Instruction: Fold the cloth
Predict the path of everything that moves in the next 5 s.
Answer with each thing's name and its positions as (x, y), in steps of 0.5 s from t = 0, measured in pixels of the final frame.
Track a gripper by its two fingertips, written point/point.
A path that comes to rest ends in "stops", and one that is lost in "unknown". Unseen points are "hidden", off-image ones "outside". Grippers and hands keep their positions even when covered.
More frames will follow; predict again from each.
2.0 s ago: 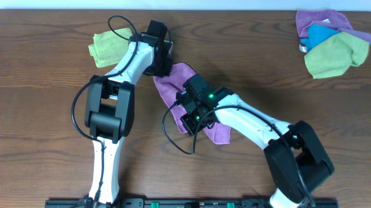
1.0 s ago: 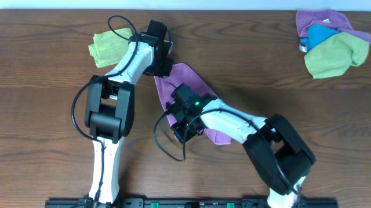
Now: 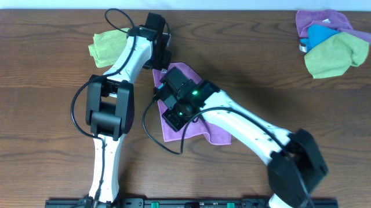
purple cloth with white tag: (189, 107) (189, 107) (189, 107) (189, 107) (189, 107) (189, 107) (189, 108) (188, 109) (184, 111) (178, 115) (177, 116)
robot's left gripper: (163, 67)/(163, 67) (157, 65)/(157, 66) (166, 62)/(166, 62) (181, 84)/(181, 84) (178, 110)/(179, 110) (176, 125)/(177, 125) (171, 131)/(171, 131) (168, 134)/(168, 134) (154, 139)/(155, 139) (145, 143)/(146, 143) (136, 148)/(137, 148)
robot's right gripper: (171, 120)/(171, 120) (202, 119)/(202, 119) (211, 114)/(211, 114) (219, 100)/(219, 100) (214, 98)/(214, 98) (213, 98)/(213, 98) (212, 93)/(212, 93) (215, 92)/(215, 92) (215, 94)/(215, 94) (216, 95)/(216, 95) (217, 99)/(217, 99)

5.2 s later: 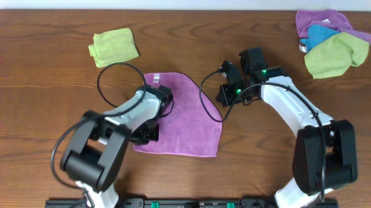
robot's left gripper: (138, 144)/(138, 144) (152, 134)/(152, 134) (153, 142)/(154, 142) (146, 148)/(147, 148) (145, 151)/(146, 151) stops
robot's right gripper: (217, 99)/(217, 99) (217, 98)/(217, 98) (218, 101)/(218, 101) (218, 102)/(218, 102) (216, 105)/(221, 104) (213, 108)/(219, 108) (215, 123)/(221, 124) (211, 118)/(217, 119) (209, 117)/(215, 118) (206, 109)/(213, 111) (203, 104)/(209, 106)

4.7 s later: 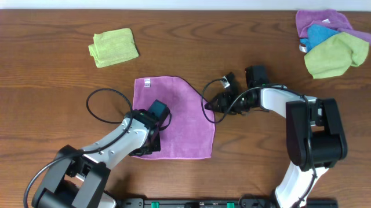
robot's right gripper: (205, 106)/(212, 108) (202, 109)/(208, 111) (198, 103)/(203, 105) (194, 96)/(199, 97) (212, 77)/(214, 79) (221, 103)/(229, 105) (219, 124)/(227, 126) (215, 123)/(223, 124) (210, 122)/(215, 125) (198, 113)/(204, 115) (194, 89)/(200, 92)

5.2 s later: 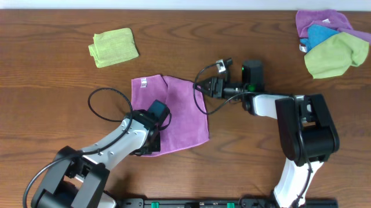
purple cloth with white tag: (169, 115) (169, 115) (169, 115) (169, 115) (169, 115) (169, 115) (169, 115) (169, 116) (176, 113) (188, 107) (197, 101)
robot's left gripper: (146, 149)/(146, 149) (146, 149)/(147, 149) (153, 137)/(154, 137) (140, 92)/(141, 92) (138, 93)/(139, 93) (141, 95)/(142, 95) (142, 96)/(143, 96) (143, 97)/(143, 97) (146, 98)/(146, 98) (168, 96)/(168, 96) (174, 79)/(174, 79)
robot's right gripper: (194, 84)/(200, 87) (202, 74)/(205, 76) (195, 81)/(195, 81) (207, 68)/(207, 68) (211, 58)/(211, 58) (203, 82)/(203, 82) (194, 81)/(194, 81) (193, 90)/(193, 90) (203, 94)/(203, 94) (227, 88)/(227, 88) (229, 84)/(229, 84)

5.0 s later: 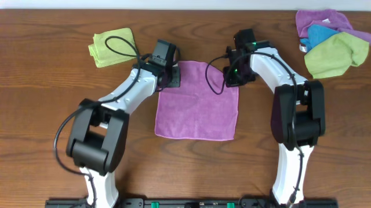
purple cloth with white tag: (198, 101) (197, 101) (197, 101) (197, 101) (197, 101) (197, 101) (197, 101) (197, 102) (197, 109) (197, 115) (198, 121)
robot's left gripper: (174, 80)/(174, 80) (174, 82)/(174, 82) (174, 83)/(174, 83) (170, 88)/(171, 88) (165, 110)/(166, 111) (168, 116)/(169, 116) (166, 121)/(167, 122) (164, 131)/(165, 131) (174, 157)/(175, 157) (167, 160)/(168, 160) (163, 142)/(163, 142)
robot's right gripper: (229, 84)/(229, 84) (225, 84)/(225, 84) (225, 75)/(235, 74) (230, 73)/(230, 73) (225, 100)/(225, 100) (221, 119)/(221, 119) (220, 125)/(220, 125) (222, 130)/(222, 130) (219, 139)/(219, 139) (225, 155)/(225, 155) (223, 143)/(223, 143)

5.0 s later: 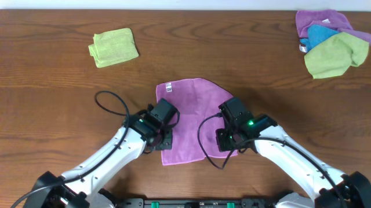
purple cloth with white tag: (198, 121) (198, 121) (198, 121) (198, 122) (197, 123) (197, 123) (197, 123) (197, 123) (197, 122) (197, 117) (196, 111)
robot's left gripper: (163, 142)/(163, 142) (160, 123)/(161, 123) (165, 119)/(166, 119) (165, 119)/(166, 119) (166, 115)/(167, 115) (168, 94)/(169, 94) (170, 93)/(170, 93) (169, 99)/(170, 99) (170, 98)/(171, 98) (171, 92)/(172, 92) (178, 78)/(178, 78)
robot's right gripper: (223, 143)/(223, 143) (225, 145)/(225, 145) (224, 146)/(224, 146) (221, 153)/(221, 153) (216, 154)/(216, 154) (229, 105)/(229, 105) (229, 100)/(229, 100) (224, 100)/(224, 100) (219, 102)/(219, 102) (217, 98)/(217, 98) (224, 87)/(224, 87)

